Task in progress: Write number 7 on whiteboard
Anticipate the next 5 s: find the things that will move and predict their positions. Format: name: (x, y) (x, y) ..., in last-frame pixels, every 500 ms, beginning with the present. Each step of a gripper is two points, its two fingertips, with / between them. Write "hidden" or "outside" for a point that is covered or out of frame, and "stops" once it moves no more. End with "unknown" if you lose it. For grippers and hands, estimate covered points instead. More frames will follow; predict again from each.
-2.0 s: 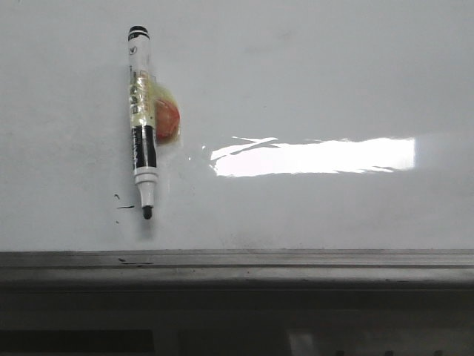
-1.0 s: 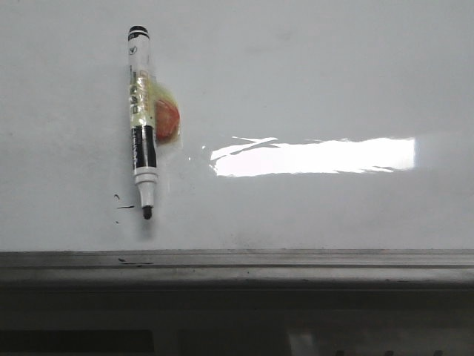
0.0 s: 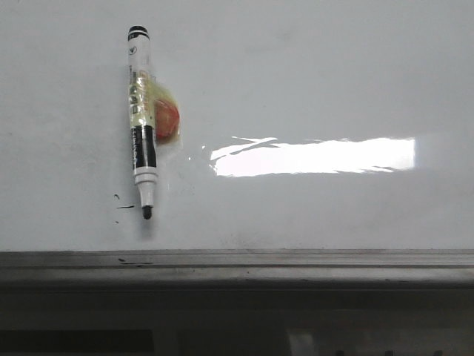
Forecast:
black whiteboard marker with taped red magnet: (147, 119) (147, 119) (147, 119) (147, 119) (147, 119) (147, 119) (149, 119) (154, 119) (156, 99) (162, 84) (161, 76)
left gripper: outside outside outside outside outside (110, 97)/(65, 123) (188, 116)/(148, 147) (174, 145)/(154, 152) (156, 179)/(139, 139) (164, 172)/(146, 122) (167, 168)/(146, 112)

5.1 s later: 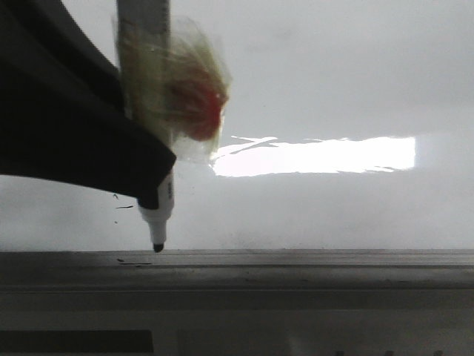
black whiteboard marker with taped red magnet: (160, 76) (159, 74) (158, 84) (158, 89) (160, 93) (290, 0) (473, 0) (473, 0) (473, 0) (473, 0) hidden
left gripper: (167, 168)/(145, 111) (167, 168)/(145, 111) (165, 182)/(142, 120) (164, 187)/(141, 124) (164, 196)/(142, 130) (116, 88)/(144, 48) outside outside outside outside outside

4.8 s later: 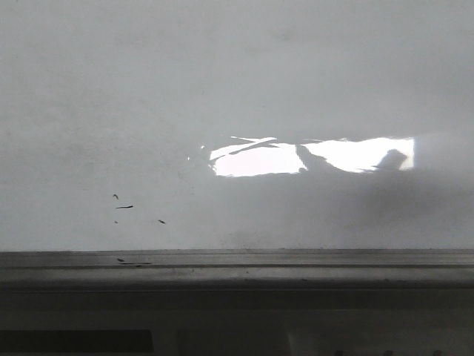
black whiteboard marker with taped red magnet: hidden hidden hidden (311, 4) (347, 7) (382, 10) (348, 9) (267, 5) (186, 1) (168, 0) (324, 0)
left gripper: outside outside outside outside outside outside outside outside (169, 165)/(167, 108) (205, 156)/(199, 95) (208, 171)/(215, 96)

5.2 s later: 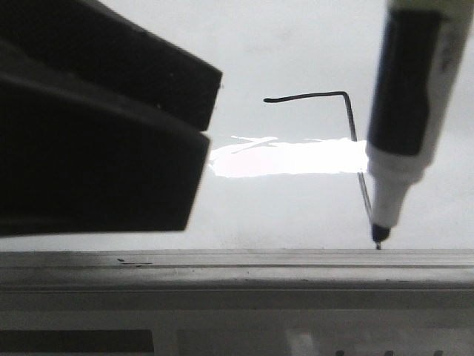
black whiteboard marker with taped red magnet: (430, 0) (210, 6) (155, 7) (150, 9) (156, 63) (96, 80) (149, 70) (179, 82) (185, 87) (192, 96) (191, 95)
left gripper: (197, 183)/(214, 100) (188, 176)/(215, 94) (208, 124)/(221, 87) (213, 111)/(222, 88) (192, 150)/(174, 137) (124, 131)/(107, 120) (177, 113)/(159, 110) (207, 125)/(188, 122) (220, 118)/(190, 126) (235, 94)/(174, 128) outside

